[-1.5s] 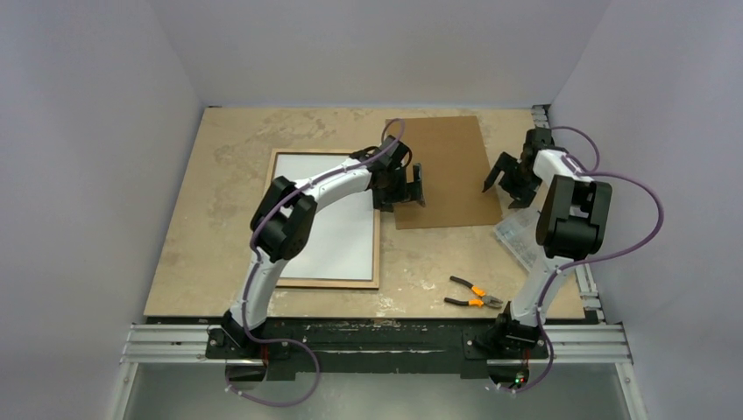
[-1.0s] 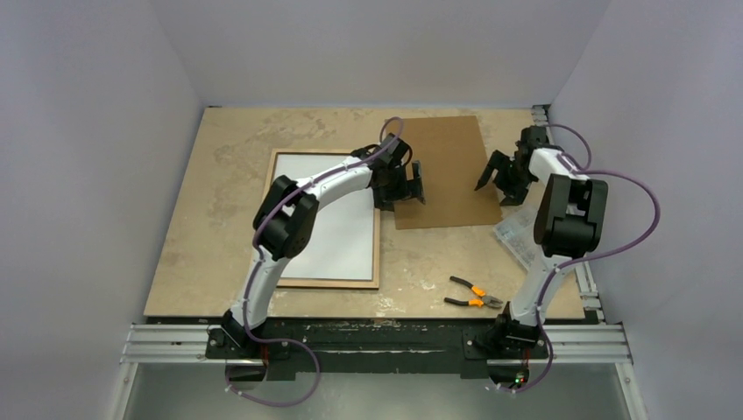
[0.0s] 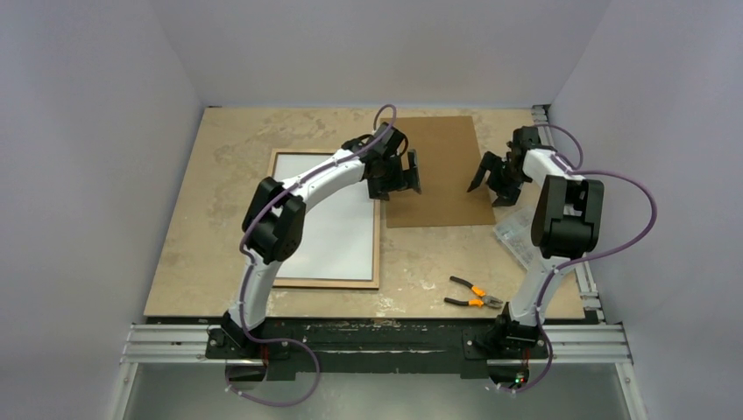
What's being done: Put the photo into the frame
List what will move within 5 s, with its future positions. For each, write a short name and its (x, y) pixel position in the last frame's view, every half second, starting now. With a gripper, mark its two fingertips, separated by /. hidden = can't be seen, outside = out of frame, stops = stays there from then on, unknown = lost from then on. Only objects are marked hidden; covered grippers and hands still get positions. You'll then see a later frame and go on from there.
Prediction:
brown backing board: (435, 172) (435, 172) (435, 172) (433, 171) (419, 171) (401, 190) (396, 196) (397, 195) (397, 194) (404, 184) (417, 168)
robot's left gripper: (391, 198)/(419, 191) (379, 207)/(408, 203) (389, 207)/(416, 198) (385, 203)/(410, 192) (375, 191)/(402, 181) (334, 231)/(365, 225) (336, 219)/(351, 217) (347, 225)/(347, 225) (344, 228)/(344, 228) (343, 228)/(344, 228) (335, 212)/(350, 211)
robot's right gripper: (470, 190)/(492, 203) (472, 192)/(494, 204) (470, 192)/(491, 205) (466, 192)/(485, 205) (456, 198)/(475, 210) (431, 223)/(453, 233) (440, 214)/(460, 227) (440, 207)/(457, 222) (434, 203)/(446, 217) (433, 209)/(433, 209) (443, 177)/(443, 177)

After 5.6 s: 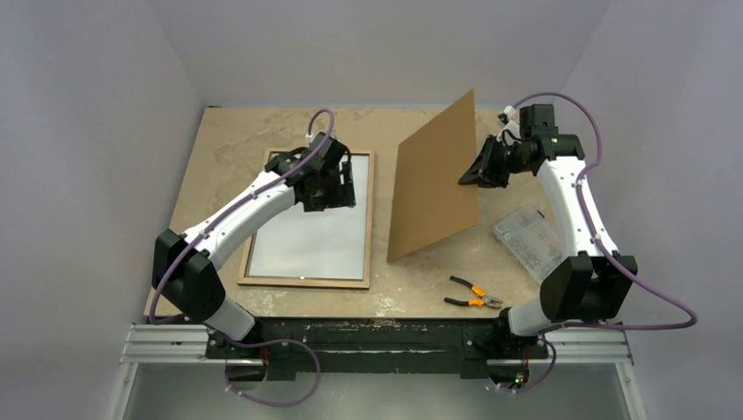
brown backing board: (435, 179) (420, 188) (412, 193) (404, 191) (385, 188) (372, 186) (357, 191) (349, 195) (359, 182) (366, 171) (375, 171)
robot's left gripper: (326, 208)/(351, 205) (325, 209)/(349, 206) (324, 210)/(348, 206) (327, 203)/(351, 197) (335, 183)/(358, 171) (345, 168)/(364, 156) (342, 168)/(360, 160) (336, 175)/(336, 175) (332, 166)/(332, 166) stops
robot's right gripper: (460, 181)/(460, 181) (445, 191)/(445, 191) (432, 197)/(433, 197) (406, 182)/(423, 188) (374, 182)/(390, 186) (356, 187)/(370, 190) (353, 190)/(367, 193) (378, 192)/(393, 197) (427, 186)/(446, 196) (427, 186)/(435, 197) (432, 173)/(432, 178)

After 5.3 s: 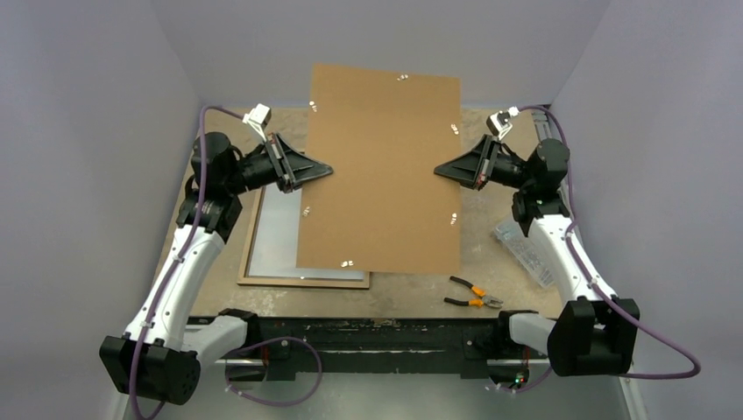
brown backing board: (382, 171) (401, 175) (422, 179) (447, 184) (468, 188) (471, 185) (489, 169) (490, 174) (486, 178) (444, 194) (420, 208)
wooden picture frame with white photo: (312, 218) (312, 218) (312, 218) (313, 218) (317, 218) (337, 221) (357, 226) (367, 229) (376, 232) stops
robot's left gripper: (331, 169)/(331, 169) (326, 192)/(337, 177) (332, 222)/(351, 208) (357, 234)/(374, 228) (370, 238)/(382, 234) (395, 238)/(400, 237) (420, 243)/(422, 243) (434, 253)/(442, 253) (389, 213)/(409, 205) (313, 209)/(333, 196) (301, 247)/(320, 241)
robot's right gripper: (435, 171)/(435, 172) (436, 167)/(436, 167) (458, 174)/(458, 174) (490, 170)/(490, 170) (491, 174)/(491, 174) (493, 174)/(493, 174) (517, 154)/(517, 154) (522, 156)/(522, 156) (513, 155)/(513, 155) (471, 168)/(471, 168) (451, 182)/(451, 182)

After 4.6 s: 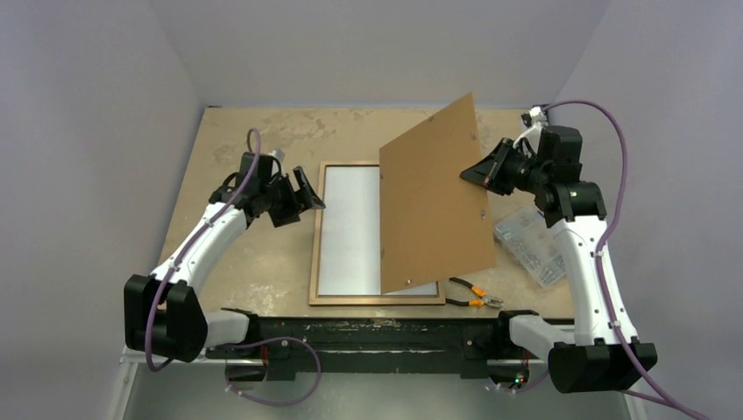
brown backing board: (432, 200) (416, 211) (410, 216) (404, 217) (394, 217) (389, 220) stops
robot's left gripper: (302, 218)/(323, 206) (307, 255)/(322, 250) (317, 254)/(321, 253) (316, 255)/(332, 249) (307, 256)/(317, 249) (313, 254)/(316, 251) stops
robot's right gripper: (464, 172)/(464, 172) (449, 187)/(449, 187) (442, 195)/(442, 195) (437, 195)/(437, 195) (427, 195)/(427, 195) (423, 199)/(423, 199) stops

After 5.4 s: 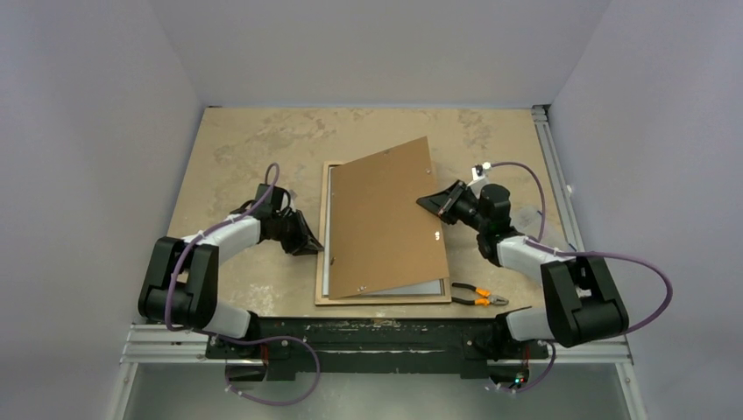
robot's right gripper: (419, 200)/(419, 200) (418, 200)/(418, 200) (418, 205)/(418, 205) (416, 208)/(416, 208) (408, 216)/(418, 223) (399, 215)/(416, 222) (398, 217)/(420, 222) (400, 220)/(424, 225) (403, 226)/(429, 230) (399, 224)/(427, 225) (400, 222)/(429, 220)

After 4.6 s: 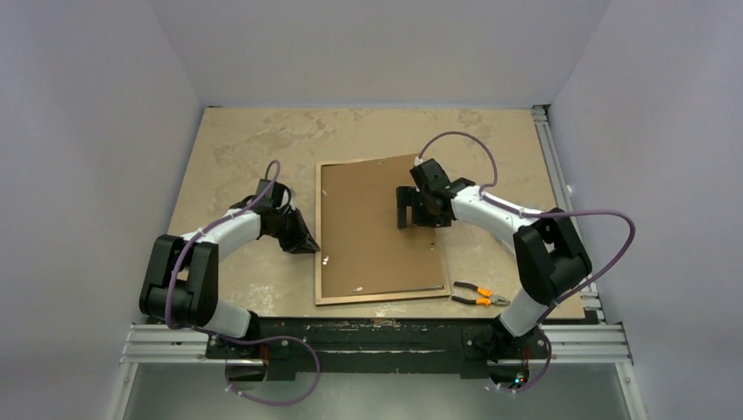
robot's left gripper: (316, 251)/(317, 250) (316, 251)/(317, 250) (317, 251)/(318, 250) (314, 253)/(321, 249) (318, 255)/(329, 249) (326, 253)/(339, 248) (319, 256)/(335, 252) (322, 259)/(335, 258) (325, 259)/(330, 259) (322, 260)/(343, 260) (303, 258)/(326, 254)
robot's right gripper: (400, 225)/(428, 225) (401, 222)/(430, 220) (399, 223)/(429, 221) (424, 218)/(451, 224) (421, 233)/(446, 239) (423, 242)/(447, 249) (423, 246)/(446, 253) (423, 246)/(446, 253) (423, 247)/(446, 253) (419, 251)/(443, 255) (404, 261)/(429, 262)

